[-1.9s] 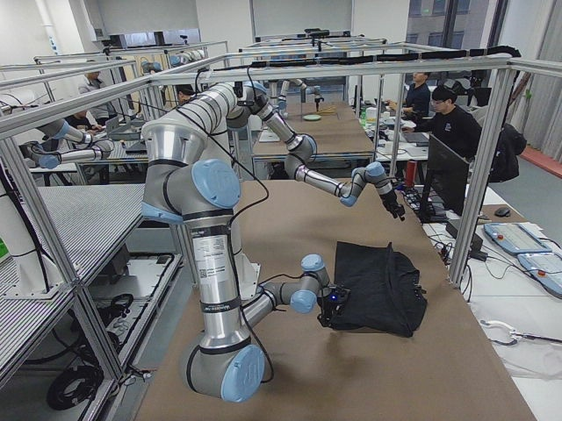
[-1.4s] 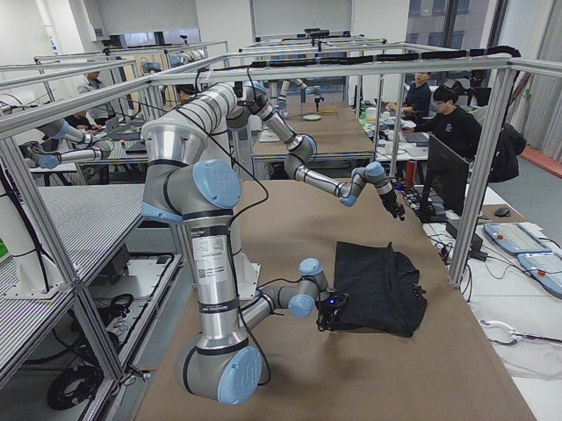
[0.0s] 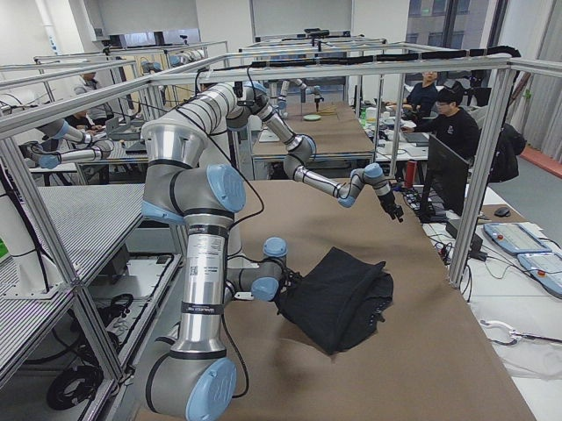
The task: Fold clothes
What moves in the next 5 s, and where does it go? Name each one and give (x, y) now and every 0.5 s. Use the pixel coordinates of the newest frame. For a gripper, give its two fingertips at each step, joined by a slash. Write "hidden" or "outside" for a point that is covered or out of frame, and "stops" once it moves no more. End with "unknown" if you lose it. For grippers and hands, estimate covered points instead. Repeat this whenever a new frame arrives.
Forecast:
black garment: (336, 299) (320, 302) (309, 304) (309, 304) (309, 304) (312, 303) (316, 301) (345, 291) (354, 289) (361, 288) (361, 288)
left gripper: (282, 310)/(279, 309) (276, 298)/(275, 293) (275, 291)/(276, 283) (288, 292)/(289, 283) (296, 295)/(298, 285) (297, 295)/(299, 285) (298, 295)/(299, 286) (299, 295)/(301, 286) (304, 294)/(305, 284) (309, 292)/(310, 283) (315, 289)/(314, 280)
right gripper: (393, 219)/(401, 222) (383, 220)/(392, 222) (366, 225)/(375, 227) (334, 241)/(342, 244) (324, 252)/(330, 254) (331, 248)/(335, 250) (341, 244)/(343, 245) (384, 241)/(387, 241) (394, 238)/(402, 241) (403, 235)/(415, 239) (401, 231)/(413, 235)

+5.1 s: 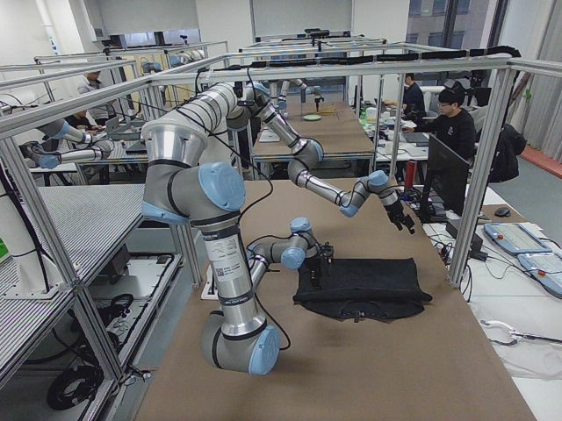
black garment: (361, 288) (361, 288) (360, 288) (355, 291) (351, 293) (351, 293) (351, 293) (351, 293) (351, 293) (349, 294) (343, 298)
left gripper: (317, 289)/(315, 280) (316, 293)/(313, 287) (314, 297)/(310, 293) (301, 299)/(298, 296) (295, 299)/(292, 297) (297, 298)/(293, 293) (298, 296)/(295, 290) (298, 295)/(294, 290) (297, 295)/(294, 291) (294, 299)/(291, 297) (289, 311)/(286, 308)
right gripper: (400, 230)/(413, 233) (397, 228)/(409, 232) (394, 227)/(406, 231) (392, 226)/(404, 229) (390, 226)/(401, 228) (388, 226)/(400, 229) (387, 226)/(398, 230) (386, 226)/(397, 230) (385, 226)/(396, 230) stops

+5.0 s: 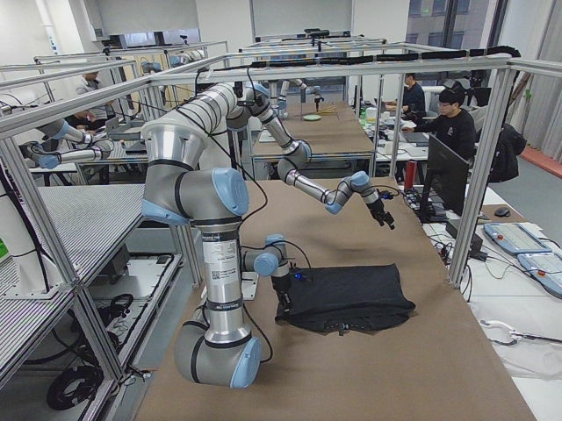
left gripper: (289, 311)/(285, 309) (297, 311)/(292, 305) (305, 310)/(298, 302) (311, 312)/(302, 304) (315, 316)/(305, 308) (320, 319)/(308, 312) (327, 315)/(316, 308) (335, 310)/(324, 304) (335, 311)/(324, 304) (332, 317)/(321, 309) (334, 326)/(326, 320)

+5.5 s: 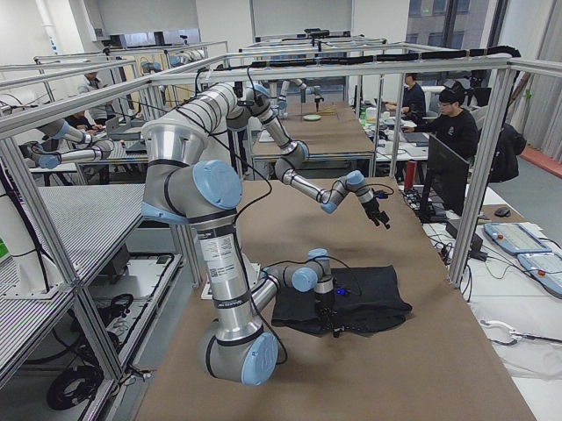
left gripper: (336, 336)/(330, 331) (349, 316)/(338, 312) (358, 307)/(345, 303) (363, 306)/(351, 301) (373, 321)/(361, 315) (384, 337)/(370, 331) (386, 314)/(372, 309) (387, 306)/(373, 300) (386, 308)/(374, 302) (396, 314)/(385, 310) (397, 318)/(388, 314)

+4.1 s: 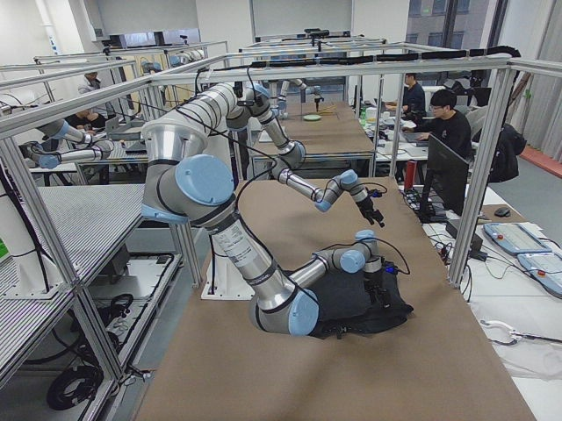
left gripper: (386, 308)/(374, 303) (397, 315)/(387, 310) (394, 318)/(385, 313) (359, 312)/(354, 306) (325, 307)/(323, 299) (308, 313)/(306, 305) (293, 319)/(290, 311) (277, 325)/(274, 318) (276, 323)/(273, 318) (278, 320)/(275, 316) (277, 317)/(274, 314)
right gripper: (372, 224)/(383, 226) (372, 224)/(383, 226) (372, 224)/(383, 226) (372, 225)/(383, 227) (371, 225)/(382, 228) (370, 227)/(380, 229) (369, 229)/(379, 231) (367, 230)/(377, 232) (366, 230)/(376, 231) (365, 229)/(375, 230) (353, 232)/(364, 233)

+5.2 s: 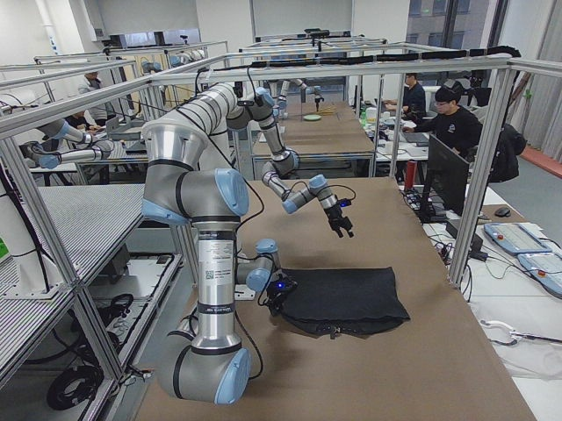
black garment: (338, 301) (335, 301) (333, 302) (331, 302) (332, 301) (336, 299) (339, 297) (350, 297) (354, 299) (358, 301) (362, 303)
left gripper: (275, 316)/(272, 313) (271, 314)/(268, 312) (267, 313)/(264, 310) (264, 312)/(262, 310) (269, 308)/(266, 305) (281, 297)/(278, 294) (293, 286)/(290, 283) (328, 288)/(325, 286) (349, 293)/(347, 289) (368, 299)/(366, 292) (387, 305)/(385, 295)
right gripper: (341, 237)/(352, 237) (316, 249)/(325, 249) (291, 260)/(299, 260) (275, 268)/(280, 268) (280, 262)/(283, 262) (293, 247)/(296, 247) (307, 232)/(310, 232) (346, 232)/(349, 232) (366, 236)/(370, 237) (382, 242)/(388, 243) (397, 248)/(405, 250)

